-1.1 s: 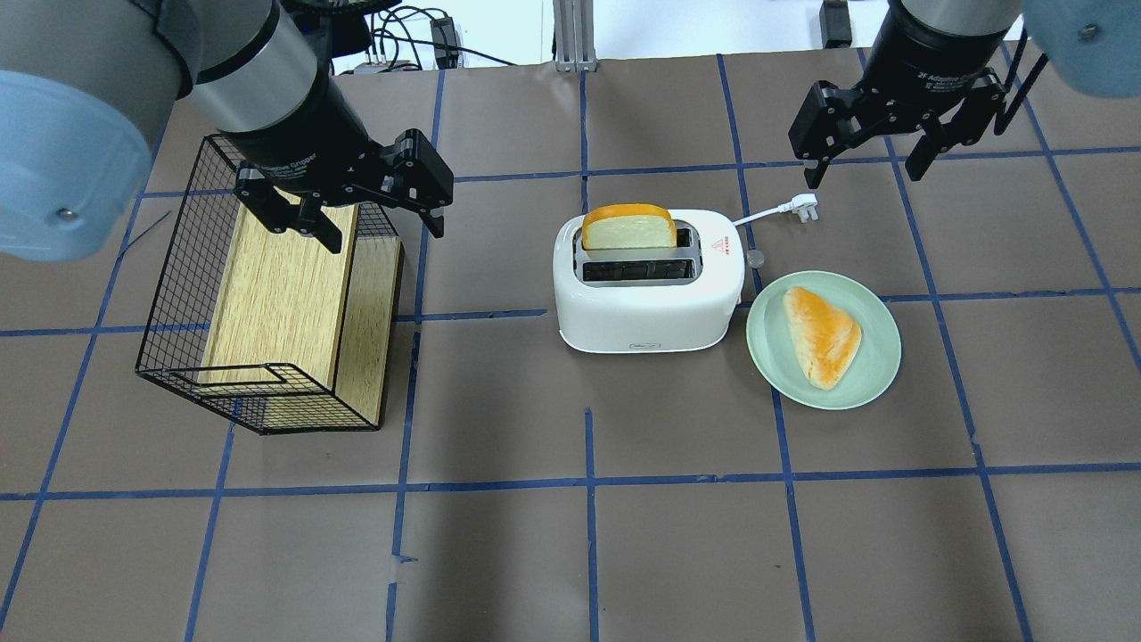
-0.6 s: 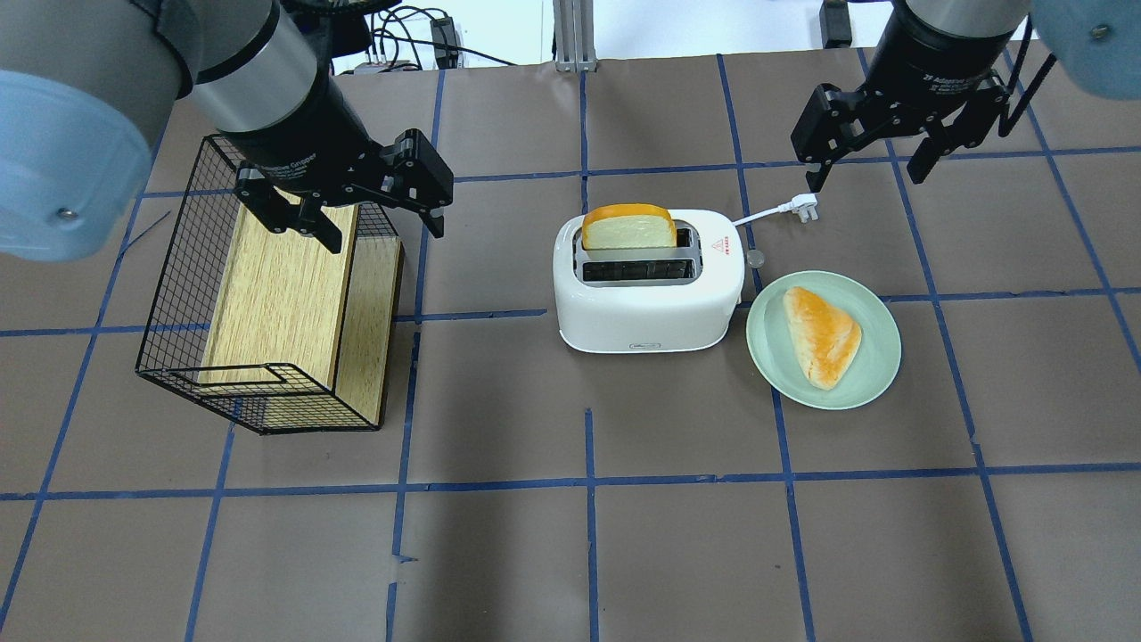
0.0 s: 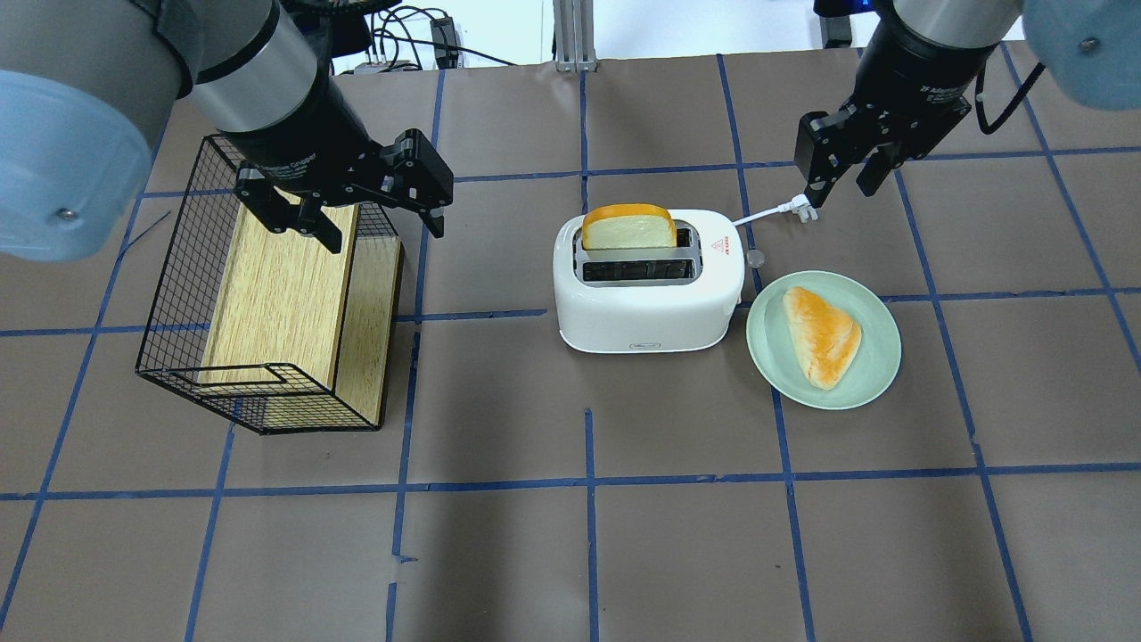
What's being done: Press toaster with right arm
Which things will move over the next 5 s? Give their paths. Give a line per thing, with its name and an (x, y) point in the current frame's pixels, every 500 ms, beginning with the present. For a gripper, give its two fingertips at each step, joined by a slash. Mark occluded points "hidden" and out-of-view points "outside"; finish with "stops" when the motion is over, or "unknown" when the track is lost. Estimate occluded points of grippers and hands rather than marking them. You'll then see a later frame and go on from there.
right gripper: (815, 203)/(866, 193) (824, 200)/(833, 200) (812, 201)/(821, 201) (797, 228)/(806, 228) (781, 240)/(790, 242) (765, 253)/(774, 255) (758, 269)/(767, 271) (757, 274)/(765, 277) (755, 278)/(764, 281) (754, 282)/(763, 285) (757, 272)/(766, 274)

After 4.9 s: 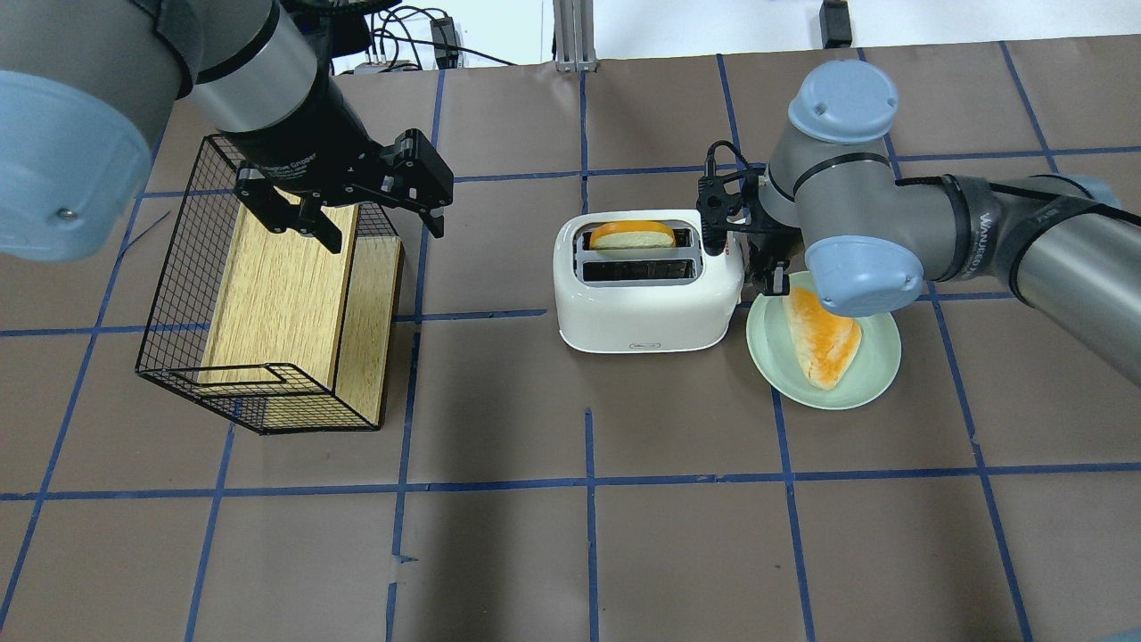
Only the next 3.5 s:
right gripper: (754, 282)/(763, 284) (764, 246)/(773, 248) (768, 222)/(777, 223) (771, 199)/(780, 199) (783, 181)/(801, 178) (772, 164)/(847, 152) (780, 153)/(877, 136) (780, 155)/(880, 137)

